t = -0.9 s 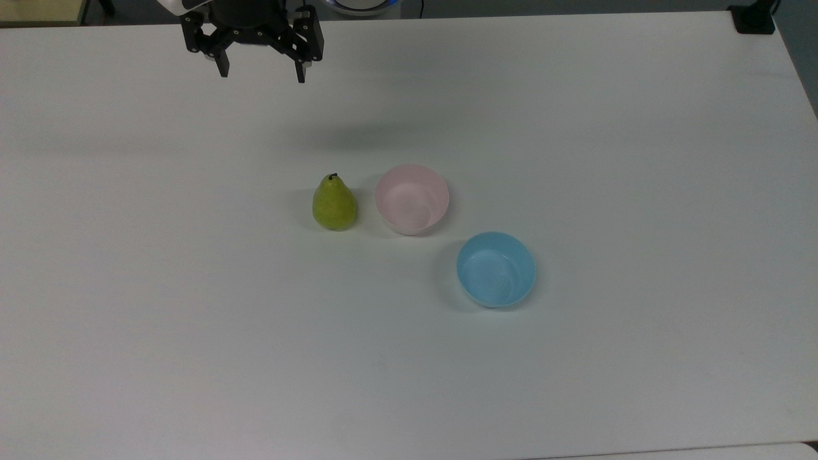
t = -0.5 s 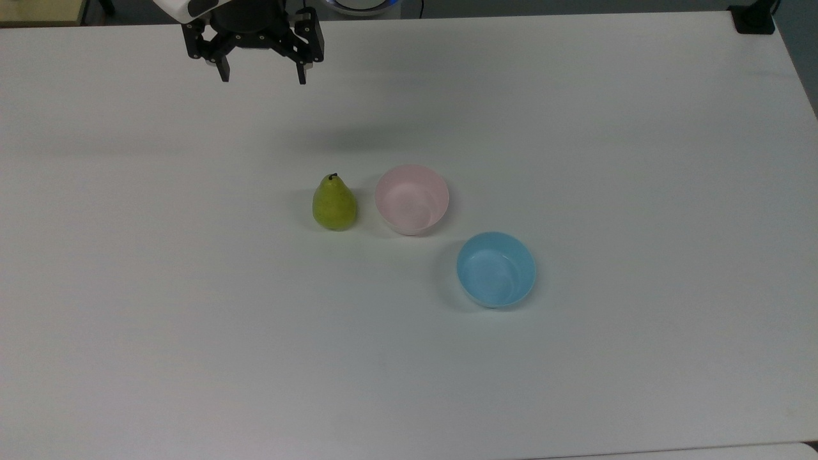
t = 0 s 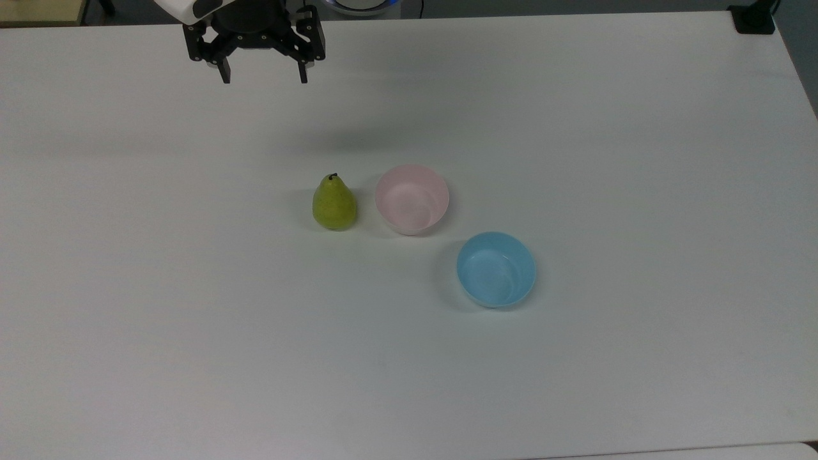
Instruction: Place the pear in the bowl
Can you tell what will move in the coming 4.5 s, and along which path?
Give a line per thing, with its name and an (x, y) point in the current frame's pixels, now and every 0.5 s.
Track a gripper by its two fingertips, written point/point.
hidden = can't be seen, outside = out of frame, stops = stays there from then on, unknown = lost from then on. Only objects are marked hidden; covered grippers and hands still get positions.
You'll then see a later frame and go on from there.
green pear: (335, 204) (335, 204) (335, 204) (333, 204) (326, 205) (318, 204) (336, 200) (395, 199) (419, 200) (414, 201)
gripper: (234, 80)/(303, 81) (274, 122)/(338, 118) (298, 175)/(356, 169) (293, 197)/(345, 192) (296, 203)/(343, 198) (301, 204)/(336, 200) (305, 188)/(344, 184) (399, 188)/(436, 183) (399, 196)/(434, 191) (388, 193)/(441, 186)

